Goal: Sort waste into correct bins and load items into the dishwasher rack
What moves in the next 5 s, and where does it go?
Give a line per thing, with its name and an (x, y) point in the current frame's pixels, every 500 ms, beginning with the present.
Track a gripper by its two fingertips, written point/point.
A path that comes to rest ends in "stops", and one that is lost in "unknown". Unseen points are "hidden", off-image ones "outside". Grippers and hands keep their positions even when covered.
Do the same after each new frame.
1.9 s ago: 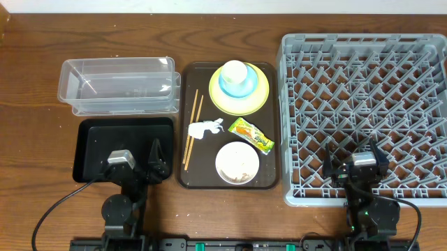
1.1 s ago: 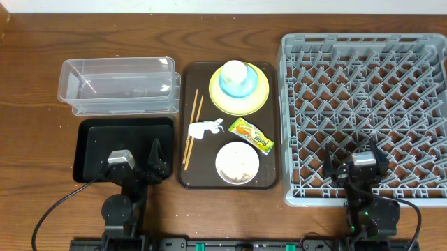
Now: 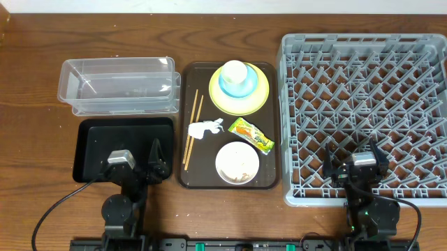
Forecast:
robot's left gripper: (124, 144)/(156, 140) (124, 144)/(156, 140) (124, 144)/(156, 140) (122, 144)/(153, 138) (115, 136)/(151, 127) (153, 122)/(167, 119) (173, 126)/(198, 127) (177, 127)/(199, 128) (182, 123)/(201, 124) (188, 126)/(204, 127) (192, 131)/(205, 132)

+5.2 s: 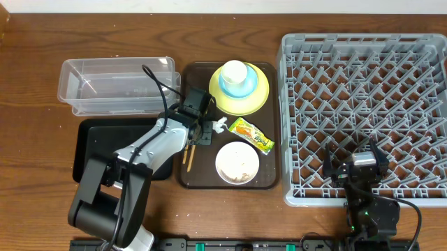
crumpled white napkin: (210, 127) (191, 109) (158, 80) (143, 71) (153, 89) hidden (153, 89) stops
white bowl: (237, 163) (237, 163) (237, 163) (237, 163) (237, 163) (237, 163) (237, 163) (236, 163) (233, 163) (226, 160) (224, 160)
rice and food scraps: (237, 166) (237, 166) (237, 166) (237, 166) (237, 166) (237, 166) (237, 166) (236, 166) (234, 166) (227, 164) (225, 163)
robot's left gripper: (195, 133)/(201, 134) (195, 120)/(196, 121) (143, 75)/(144, 75) (122, 83)/(136, 77) (129, 79)/(146, 71) (212, 109)/(223, 108) (246, 149)/(248, 149) (231, 161)/(233, 162) (215, 159)/(217, 159) (199, 149)/(203, 150) (239, 116)/(255, 118)

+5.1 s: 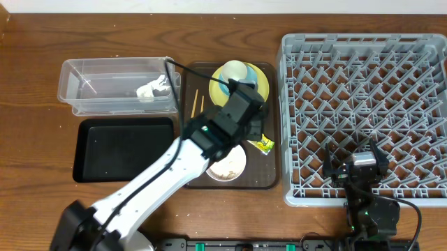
yellow-green snack wrapper: (251, 135) (251, 135) (251, 135) hidden hidden hidden (242, 109) (153, 69) (129, 82) stops
robot's left gripper: (245, 116)/(260, 117) (246, 135)/(260, 131) (259, 144)/(272, 140) (254, 147)/(267, 143) (253, 149)/(262, 146) (255, 147)/(256, 147) (238, 113)/(239, 113) (141, 74)/(142, 73) (121, 83)/(126, 69) (115, 85)/(125, 60) (115, 86)/(126, 59)

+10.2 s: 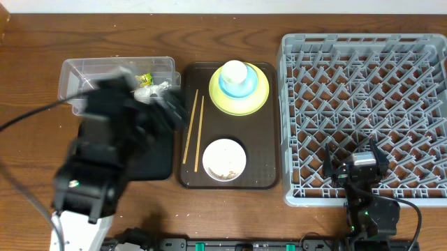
white bowl: (224, 160) (224, 160) (224, 160) (224, 160) (224, 160) (223, 158) (220, 155) hidden (155, 132) (138, 123) (137, 120)
rice and food scraps: (225, 163) (225, 163) (225, 163) (225, 163) (225, 163) hidden hidden hidden (155, 135) (135, 129) (134, 128)
robot's left gripper: (159, 111)/(193, 101) (250, 146)/(266, 150) (248, 155)/(260, 158) (239, 159)/(251, 162) (236, 162)/(248, 165) (242, 162)/(244, 162) (239, 163)/(240, 163) (219, 143)/(220, 143) (166, 122)/(167, 122) (141, 110)/(141, 110) (136, 107)/(137, 107)

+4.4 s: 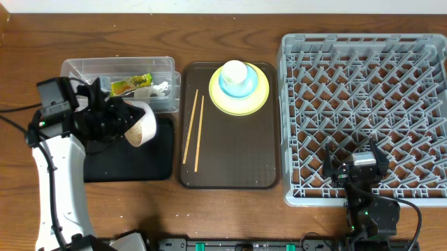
white bowl: (138, 123) (137, 121) (127, 124) (124, 126) (128, 123) (129, 122) (128, 122) (127, 121) (131, 117) (160, 117) (205, 136)
rice and food scraps: (135, 130) (134, 128) (124, 136) (121, 149) (124, 155) stops
robot's left gripper: (142, 111)/(143, 111) (137, 106)/(137, 106) (124, 111)/(124, 111) (119, 119)/(119, 118) (120, 116)/(120, 115) (120, 115)/(120, 115) (118, 114)/(118, 113) (118, 113)/(117, 113) (117, 111)/(117, 111) (168, 99)/(168, 98) (236, 134)/(236, 133)

